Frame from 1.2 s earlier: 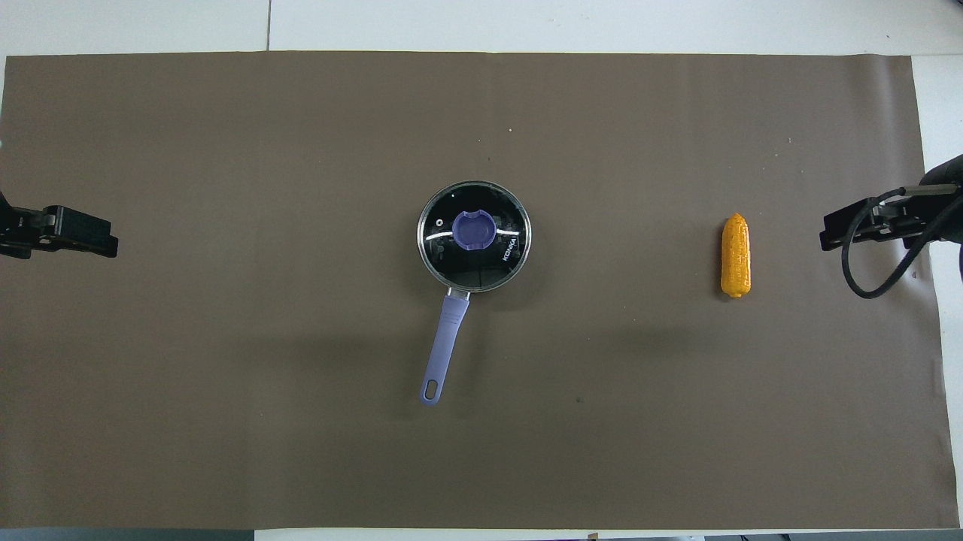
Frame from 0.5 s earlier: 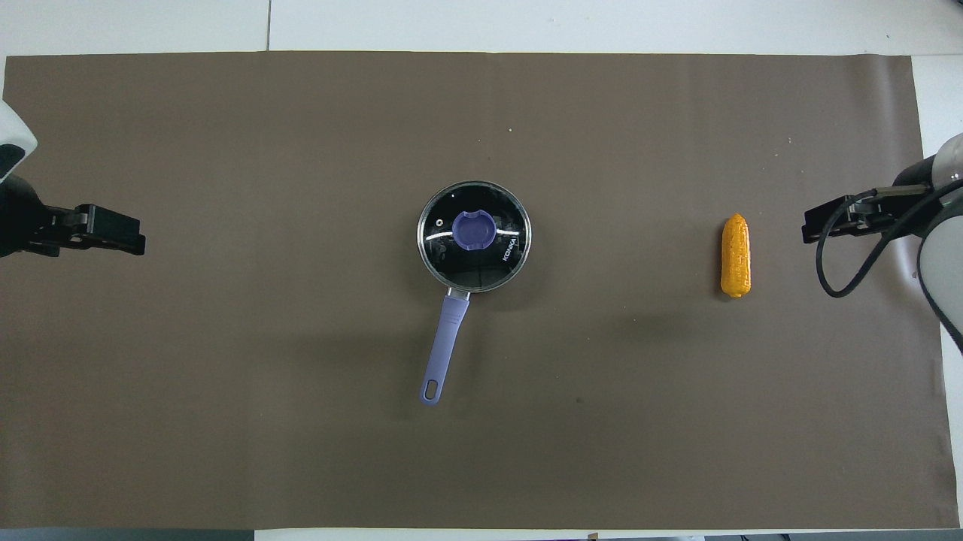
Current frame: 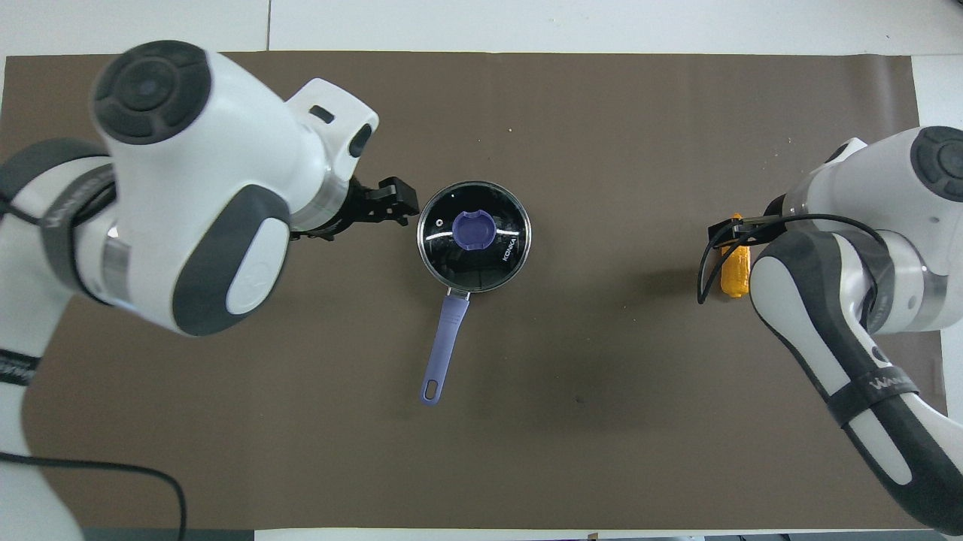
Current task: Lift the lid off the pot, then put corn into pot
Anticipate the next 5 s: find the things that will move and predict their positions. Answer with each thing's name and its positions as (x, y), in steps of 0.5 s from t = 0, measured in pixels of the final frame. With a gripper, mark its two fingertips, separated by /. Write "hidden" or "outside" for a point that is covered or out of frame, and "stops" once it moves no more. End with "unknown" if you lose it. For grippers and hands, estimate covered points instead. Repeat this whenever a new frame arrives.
glass lid with purple knob: (474, 236) (474, 236) (474, 236) (474, 236) (474, 236) (470, 232) (401, 213) (194, 221) (142, 253) (160, 268) (169, 272)
yellow corn cob: (736, 255) (736, 255) (733, 255) (728, 247) (724, 228) (685, 210) (637, 204) hidden hidden hidden (453, 239)
robot's left gripper: (402, 213)/(335, 228) (497, 212)/(438, 222) (500, 218)/(441, 223) (501, 223)/(446, 225) (496, 225)/(450, 226) (493, 226)/(451, 227) (385, 180)/(335, 190) (143, 202)/(96, 208) (143, 250)/(104, 253) (165, 262)/(127, 264) (172, 263)/(134, 265)
robot's right gripper: (774, 239)/(715, 242) (764, 261)/(710, 262) (758, 265)/(709, 265) (741, 267)/(720, 267) (741, 238)/(717, 240) (699, 215)/(675, 217) (650, 217)/(625, 217) (511, 221)/(487, 219) (489, 238)/(467, 235) (526, 227)/(474, 220) (774, 183)/(700, 177)

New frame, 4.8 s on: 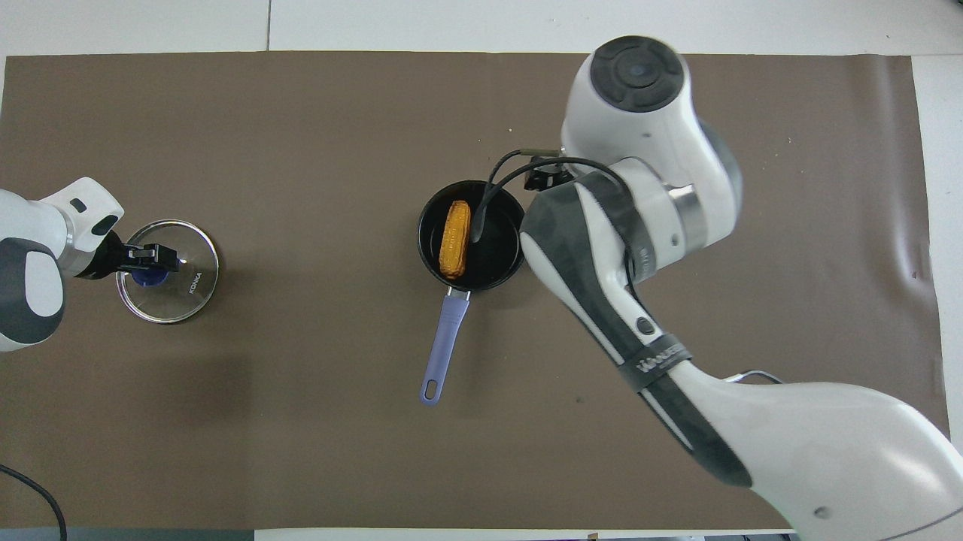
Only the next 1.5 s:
robot's left gripper: (171, 263)/(134, 265) (169, 251)/(115, 254) (111, 226)/(42, 226) (112, 262)/(36, 263)
robot's right gripper: (636, 191)/(573, 184) (894, 205)/(812, 203) (901, 237)/(821, 240) (915, 243)/(836, 244)

